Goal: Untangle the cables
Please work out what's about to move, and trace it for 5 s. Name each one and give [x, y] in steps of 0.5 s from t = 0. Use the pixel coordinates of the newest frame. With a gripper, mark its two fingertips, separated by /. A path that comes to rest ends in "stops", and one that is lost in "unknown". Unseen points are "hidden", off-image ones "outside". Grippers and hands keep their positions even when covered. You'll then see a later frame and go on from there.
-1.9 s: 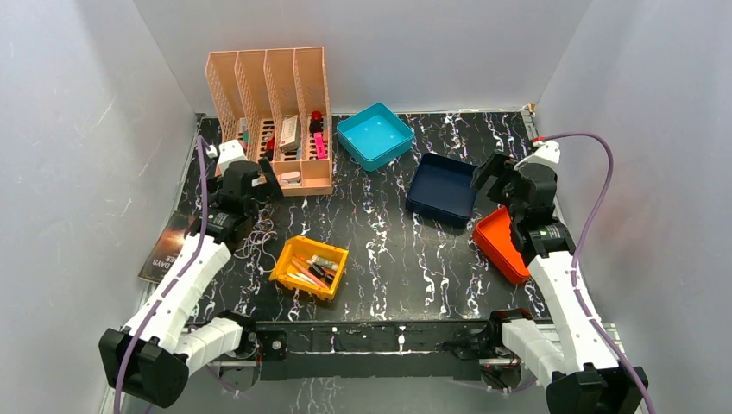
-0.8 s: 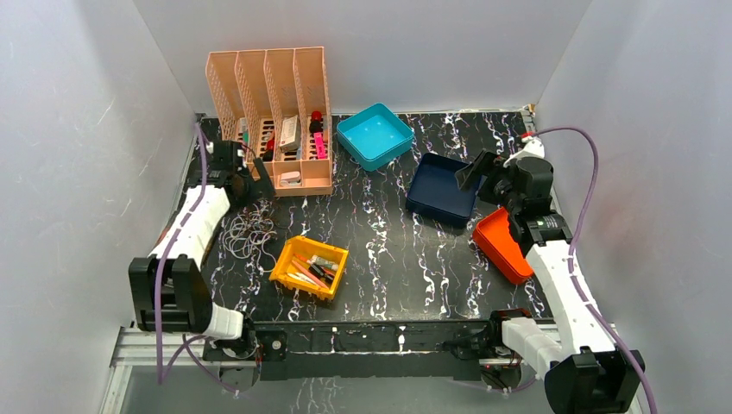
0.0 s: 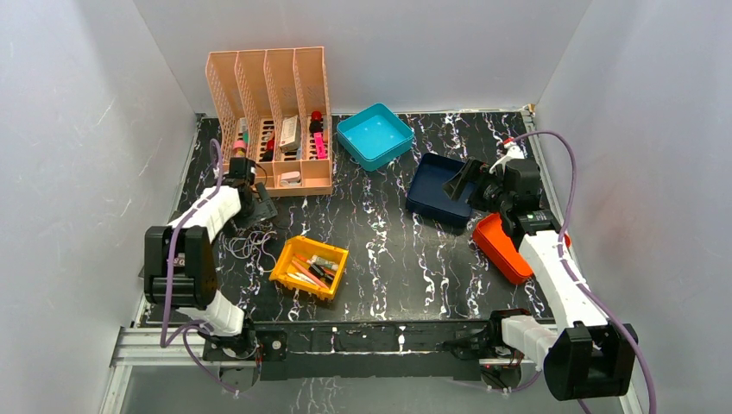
tangled cable bundle: [247, 233] [247, 235] [248, 236] [248, 211] [277, 178] [352, 177] [387, 217] [388, 253] stops
thin dark cable: [249, 231] [249, 232] [249, 232] [249, 204] [280, 170] [355, 169] [390, 211] [391, 247] stops
robot's left gripper: [236, 235]/[267, 221] [243, 241]/[266, 229] [256, 235]/[257, 234] [242, 208]/[244, 207] [283, 159]/[285, 159] [364, 186]/[366, 186] [382, 226]/[386, 228] [366, 220]/[386, 227] [332, 242]/[357, 249] [333, 261]/[360, 269] [332, 248]/[359, 254]
robot's right gripper: [444, 185]/[469, 194] [442, 187]/[467, 196] [442, 187]/[467, 196] [447, 184]/[472, 194] [452, 181]/[478, 191] [463, 176]/[489, 187] [463, 180]/[489, 193] [461, 185]/[487, 198] stops

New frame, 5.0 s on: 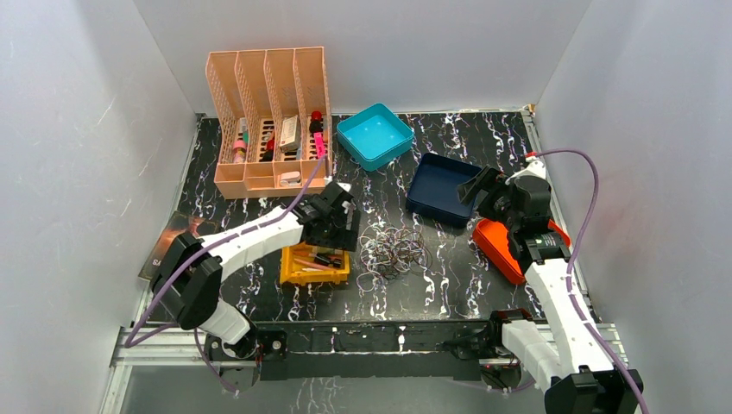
yellow bin with pens: [315, 260] [281, 255] [266, 253] stops
teal tray: [374, 136] [374, 136] [374, 136] [374, 136] [374, 136] [374, 136] [374, 136] [372, 140] [370, 159] [369, 169] [369, 173]
robot's left gripper: [324, 243]/[351, 247] [290, 241]/[317, 241] [263, 230]/[293, 227] [299, 200]/[332, 204] [307, 203]/[339, 209] [294, 214]/[326, 220] [289, 220]/[322, 226] stops
robot's right gripper: [459, 187]/[485, 199] [458, 190]/[483, 203] [457, 191]/[483, 203] [445, 198]/[470, 207] [404, 178]/[430, 182] [376, 148]/[403, 146] [363, 135]/[388, 125] [365, 156]/[386, 141] [363, 180]/[379, 162] [358, 202]/[371, 182] [390, 162]/[419, 150]

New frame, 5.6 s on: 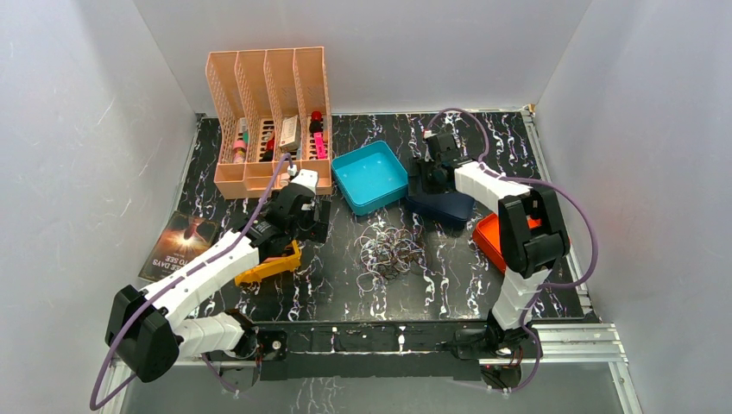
orange tray: [520, 239] [520, 239] [520, 239] [520, 239] [520, 239] [520, 239] [520, 239] [520, 239] [520, 239] [512, 238] [500, 238]
robot's right gripper: [410, 193]/[438, 191] [393, 178]/[419, 180] [389, 174]/[413, 175] [457, 176]/[486, 189] [472, 202]/[498, 221] [453, 203]/[477, 221] [464, 202]/[489, 221] [465, 204]/[491, 221] [459, 210]/[483, 226] [443, 210]/[464, 223] [434, 212]/[453, 223]

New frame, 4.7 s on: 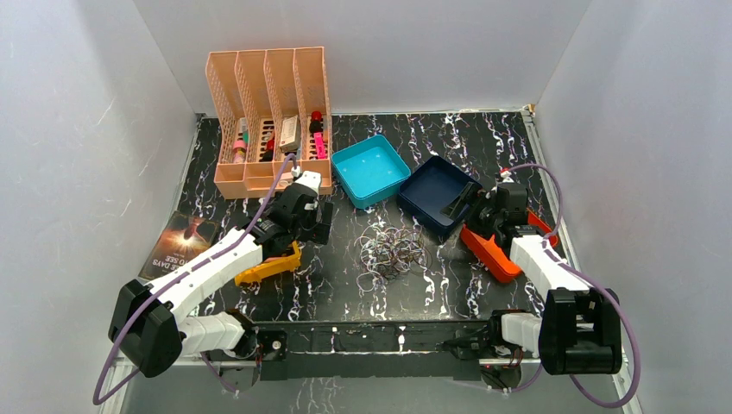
orange tray: [509, 238] [496, 238] stops
robot's left gripper: [292, 223]/[324, 230] [292, 223]/[324, 230] [291, 222]/[325, 230] [302, 217]/[336, 222] [340, 230]/[373, 240] [358, 239]/[387, 250] [356, 236]/[385, 247] [354, 235]/[384, 246] [350, 230]/[381, 240] [339, 215]/[371, 228] [344, 214]/[371, 238]
robot's right gripper: [442, 210]/[464, 223] [433, 212]/[452, 223] [432, 213]/[453, 224] [465, 196]/[490, 213] [449, 211]/[474, 221] [434, 228]/[454, 232] [418, 248]/[434, 248] [419, 247]/[430, 248] [421, 247]/[421, 247] [403, 217]/[403, 217] [397, 215]/[397, 215]

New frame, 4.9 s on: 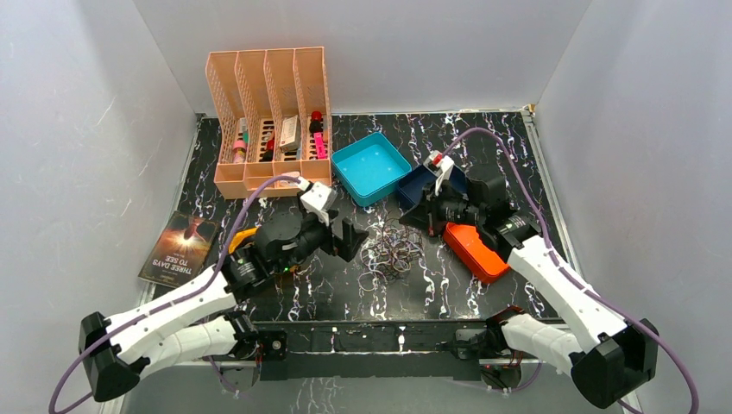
thin dark cable: [396, 238] [396, 229] [396, 219] [396, 208] [393, 196] [390, 184] [386, 170] [377, 133] [374, 117] [369, 136] [369, 151]
robot's left gripper: [338, 212]/[368, 231] [355, 222]/[380, 245] [374, 222]/[397, 244] [394, 214]/[397, 217] [380, 205]/[381, 205] [373, 185]/[374, 186] [376, 156]/[377, 157] [379, 132]/[380, 133] [366, 71]/[368, 72] [362, 77]/[364, 78] [351, 112]/[353, 113]
robot's right gripper: [399, 218]/[399, 218] [397, 201]/[397, 201] [398, 198]/[398, 198] [403, 196]/[403, 196] [414, 193]/[414, 193] [411, 197]/[426, 190] [394, 216]/[411, 200] [381, 220]/[391, 206] [379, 221]/[382, 217] [387, 205]/[387, 205] [399, 171]/[399, 171]

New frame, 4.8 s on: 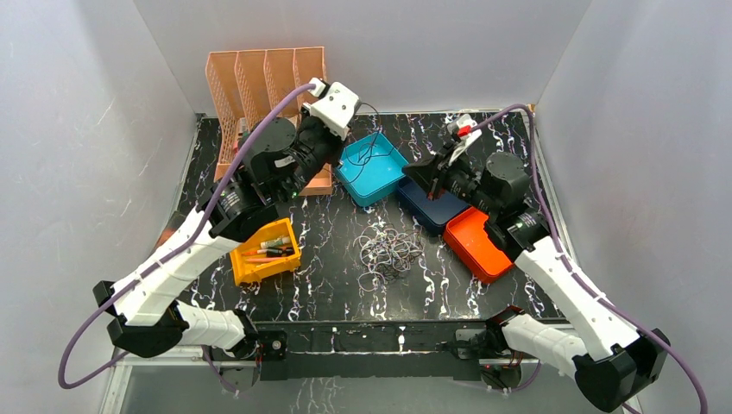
thin dark cable: [367, 146] [372, 160] [371, 165] [367, 153] [365, 151] [365, 158] [371, 164] [377, 168] [373, 173] stops
robot's left gripper: [351, 116]/[353, 118] [361, 131]/[362, 132] [366, 142]/[367, 143] [361, 128]/[362, 128] [367, 132]/[368, 132] [363, 136]/[364, 137] [361, 148]/[371, 151] [337, 148]/[355, 153] [323, 149]/[344, 156] stops
robot's right gripper: [403, 166]/[403, 166] [411, 163]/[411, 163] [410, 165]/[410, 165] [407, 146]/[407, 146] [409, 136]/[409, 136] [398, 137]/[398, 137] [399, 141]/[399, 141] [384, 148]/[384, 148] [356, 160]/[356, 160] [358, 167]/[367, 164] [362, 146]/[381, 141]

